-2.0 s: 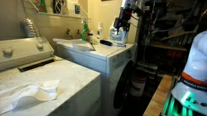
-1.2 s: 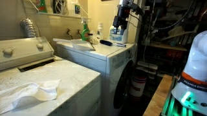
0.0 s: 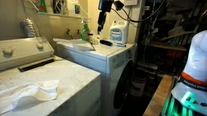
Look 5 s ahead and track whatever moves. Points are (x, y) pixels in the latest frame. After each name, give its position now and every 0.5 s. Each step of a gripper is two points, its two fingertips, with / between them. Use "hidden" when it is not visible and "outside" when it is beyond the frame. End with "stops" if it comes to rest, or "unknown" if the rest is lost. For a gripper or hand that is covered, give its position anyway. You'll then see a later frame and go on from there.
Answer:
white plastic dustpan: (78, 44) (78, 44) (78, 44) (78, 44) (78, 44) (78, 44) (76, 44) (76, 44) (80, 44) (83, 43) (86, 43)
gripper: (101, 29)/(99, 31) (94, 33)/(91, 36) (84, 38)/(81, 42) (81, 41)/(77, 45) (80, 45)/(77, 48) (78, 47)/(78, 47) (76, 45)/(76, 46) (76, 46)/(76, 46) (80, 45)/(80, 45) (84, 44)/(84, 44) (88, 44)/(88, 44)

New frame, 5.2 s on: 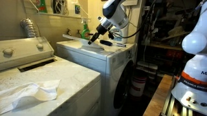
white plastic dustpan: (87, 43) (84, 41) (79, 39) (70, 47) (61, 55) (56, 56) (50, 61) (54, 62) (51, 63) (49, 67) (44, 72)
gripper: (89, 44)/(89, 44) (87, 43)/(87, 43) (83, 42)/(83, 42) (78, 45)/(78, 45) (73, 55)/(74, 56) (70, 56)/(71, 57) (68, 62)/(69, 63) (74, 65)/(74, 66) (72, 68)/(72, 69) (70, 70)/(70, 71) (63, 80)/(63, 81)

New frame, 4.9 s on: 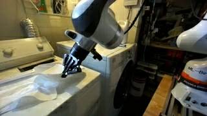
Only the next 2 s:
gripper: (64, 77)/(65, 78) (55, 81)/(57, 84) (51, 74)/(56, 84) (58, 53)/(62, 65) (74, 42)/(76, 51)

